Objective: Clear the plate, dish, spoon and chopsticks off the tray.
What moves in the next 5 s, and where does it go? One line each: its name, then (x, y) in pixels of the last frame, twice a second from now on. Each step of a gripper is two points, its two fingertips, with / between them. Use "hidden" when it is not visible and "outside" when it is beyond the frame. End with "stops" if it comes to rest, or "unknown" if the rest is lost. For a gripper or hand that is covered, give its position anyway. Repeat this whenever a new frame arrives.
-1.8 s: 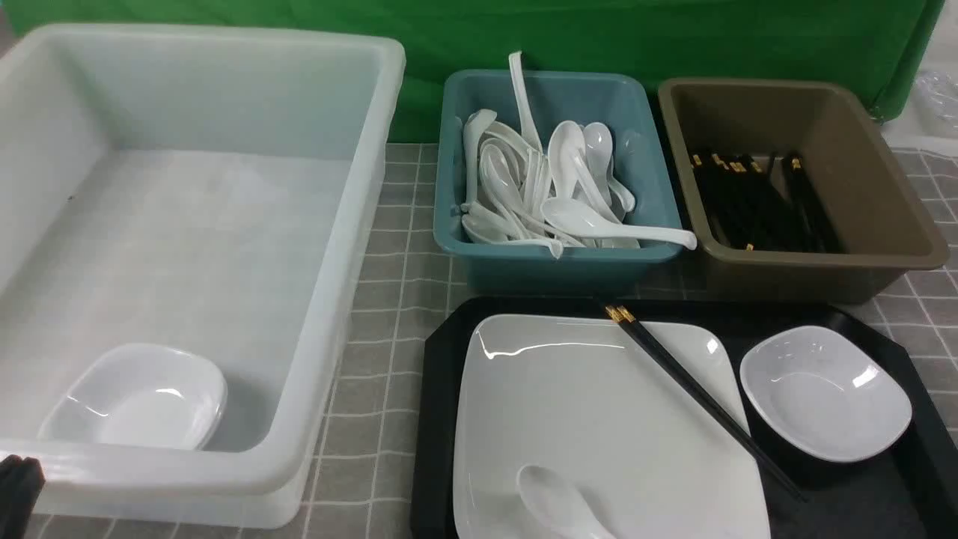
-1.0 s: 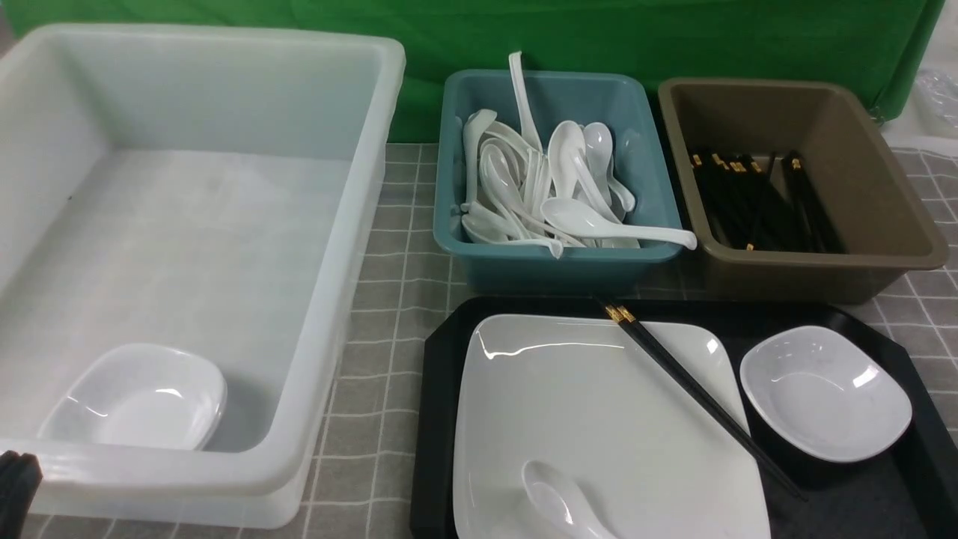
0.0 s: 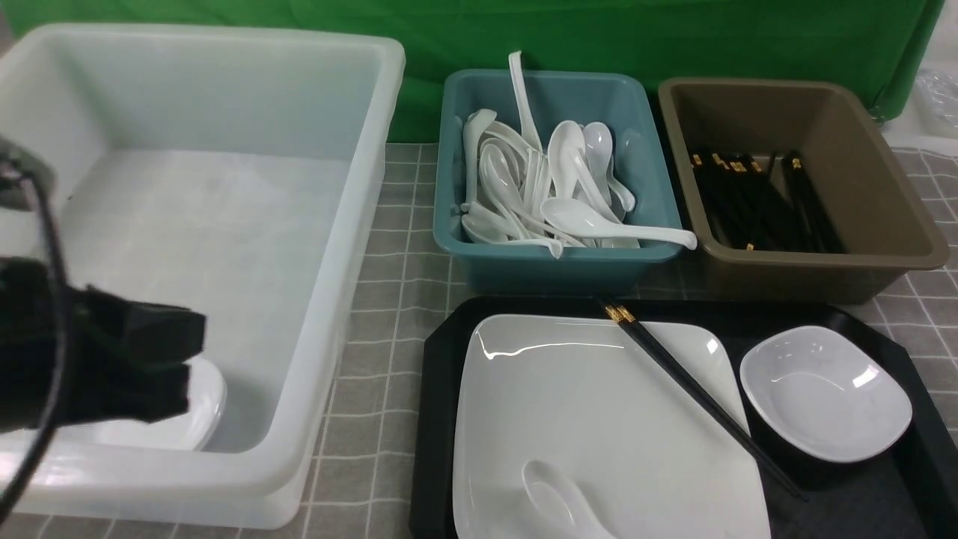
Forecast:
black chopsticks with gold ends: (704, 400) (704, 400) (704, 400) (704, 400) (704, 400) (712, 407) (754, 178) (740, 189) (744, 201) stops
robot's left gripper: (195, 327)/(198, 328) (294, 311)/(297, 313) (296, 291)/(298, 292) (131, 282)/(134, 285) (137, 351)/(140, 355) (136, 350)/(139, 354) (97, 248)/(100, 252) (96, 248)/(99, 252) (94, 260)/(97, 264) (99, 272)/(102, 275) (102, 280)/(105, 283)
robot's right gripper: outside outside (911, 414)/(932, 408) (680, 380)/(717, 359) (653, 393)/(690, 373) (676, 403)/(687, 395) (709, 114)/(723, 111) (736, 124)/(778, 127) (831, 323)/(866, 297) (815, 481)/(844, 422) (805, 466)/(812, 445)

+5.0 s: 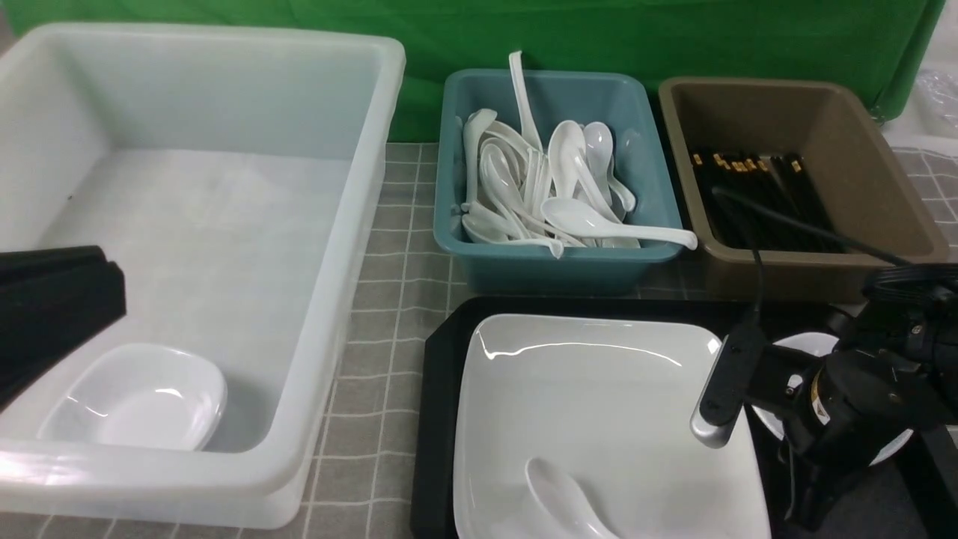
small white dish: (829, 398) (552, 350) (274, 302) (111, 302) (120, 364) (132, 391) (132, 391) (132, 391) (132, 391) hidden hidden
robot's left gripper: (102, 280)/(105, 283) (100, 280)/(104, 284) outside outside outside outside outside (94, 332)/(97, 333) (437, 402)/(440, 403) outside (629, 502)/outside
robot's right gripper: (805, 466)/(812, 445) (814, 341)/(819, 333) (248, 230)/(253, 218) (75, 351)/(80, 341) (90, 393)/(94, 383) (101, 433)/(119, 396) (172, 271)/(202, 224) (676, 238)/(679, 235) outside outside outside

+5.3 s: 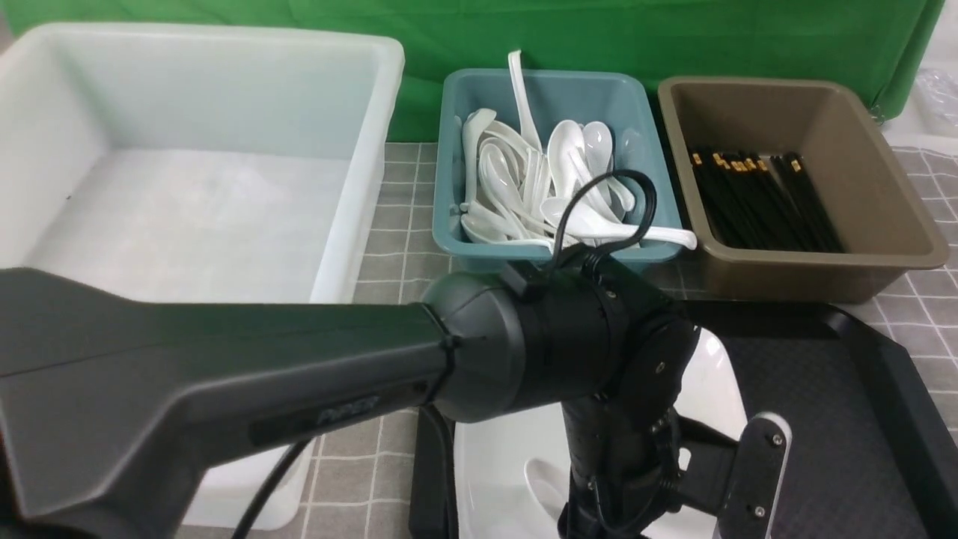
white soup spoon: (575, 511) (614, 422) (654, 334) (567, 164) (537, 156) (530, 195) stops
large white square plate: (608, 440) (608, 440) (608, 440) (608, 440) (608, 440) (608, 440) (608, 440) (608, 440) (611, 443) (626, 456) (704, 385)
robot's left gripper: (636, 515)/outside (640, 534)/outside (665, 458)/(662, 476) (570, 83)/(584, 92) (523, 88)/(586, 121) (512, 362)/(513, 365) outside outside (519, 525)/outside outside (591, 454)/(590, 462)

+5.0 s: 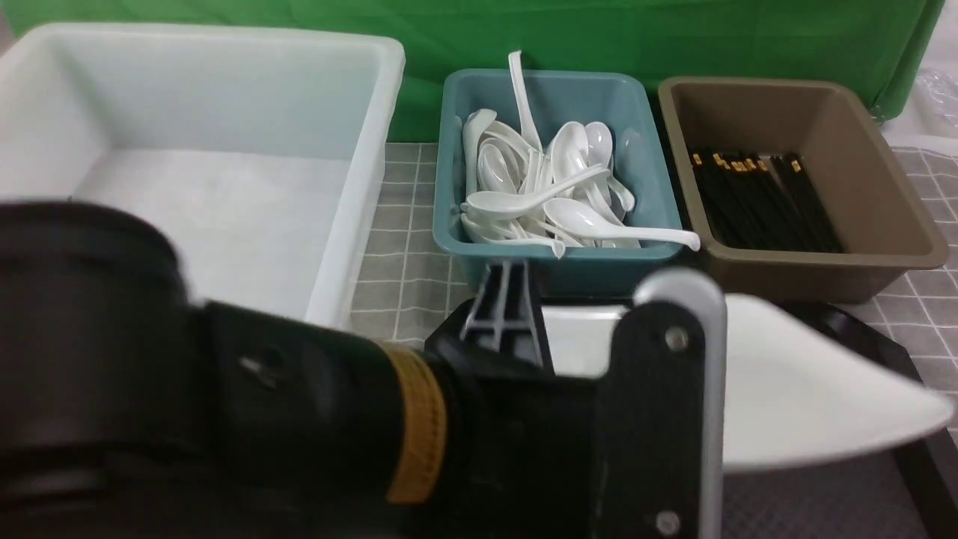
large white square plate: (704, 385) (458, 186) (103, 190) (111, 228) (126, 254) (129, 253) stops
robot's left gripper: (591, 454)/(590, 462) (229, 144)/(232, 150) (165, 204)/(167, 208) (203, 254)/(207, 258) (208, 291)/(237, 318) (241, 64)/(248, 68) (77, 213)/(78, 213) (164, 397)/(165, 398) (171, 447)/(172, 447) stops
robot's right gripper: outside outside (944, 223)/(947, 220) (939, 261)/(942, 258) (935, 300)/(938, 297) (937, 307)/(942, 302) (944, 327)/(953, 320) outside outside outside outside

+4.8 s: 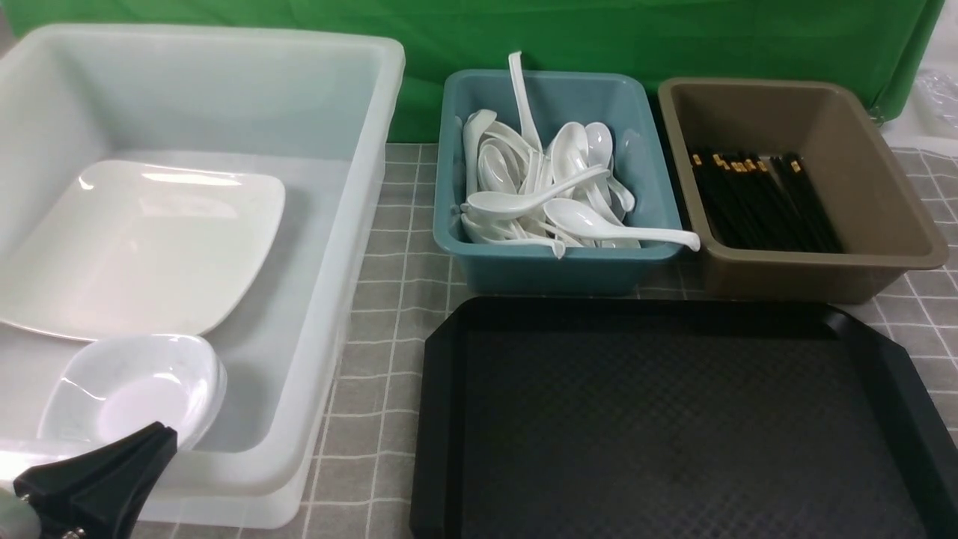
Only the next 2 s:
robot's left gripper: (170, 445)/(171, 446) (170, 445)/(171, 446) (64, 412)/(66, 413) outside outside

